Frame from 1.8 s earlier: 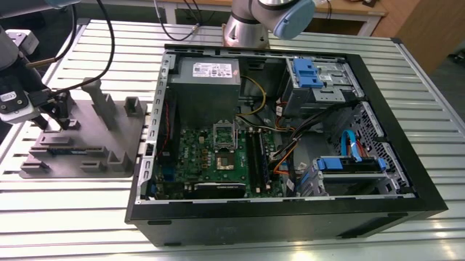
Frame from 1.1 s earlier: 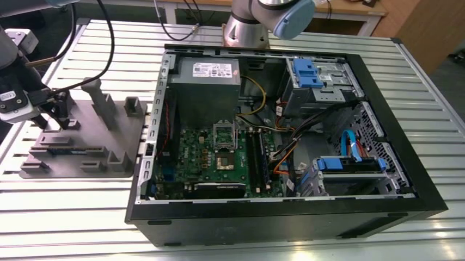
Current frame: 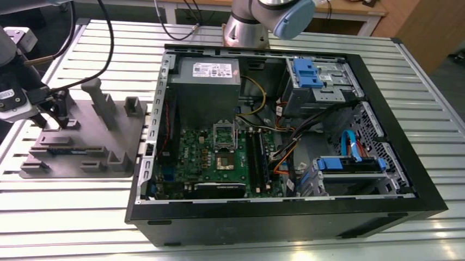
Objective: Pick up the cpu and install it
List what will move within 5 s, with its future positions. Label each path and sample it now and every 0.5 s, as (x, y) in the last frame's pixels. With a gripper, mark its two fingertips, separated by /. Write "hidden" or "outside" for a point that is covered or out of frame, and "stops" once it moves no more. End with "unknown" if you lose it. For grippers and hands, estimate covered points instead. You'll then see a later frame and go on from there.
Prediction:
square silver CPU: (52, 124) (52, 124) (51, 123) (51, 123) (50, 122) (49, 121) (48, 120) (48, 119) stops
gripper: (68, 123)/(50, 123) (67, 122)/(49, 122) (67, 122)/(48, 122) (66, 121)/(48, 121) (66, 120)/(47, 120) (65, 120)/(47, 120) (65, 119)/(46, 119) (64, 119)/(46, 119) (64, 118)/(45, 118) stops

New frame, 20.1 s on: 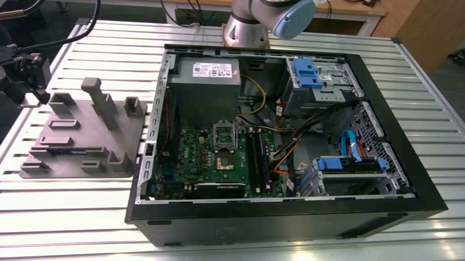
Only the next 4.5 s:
square silver CPU: (31, 101) (30, 100) (29, 99) (28, 98) (27, 97) (26, 96) (25, 95) (23, 93) (22, 92) (21, 90)
gripper: (49, 99)/(28, 99) (49, 99)/(28, 99) (48, 97)/(27, 97) (47, 97)/(26, 96) (46, 96)/(25, 96) (46, 95)/(24, 95) (45, 93)/(23, 93) (43, 91)/(22, 91) (42, 90)/(20, 90) (41, 88)/(18, 88)

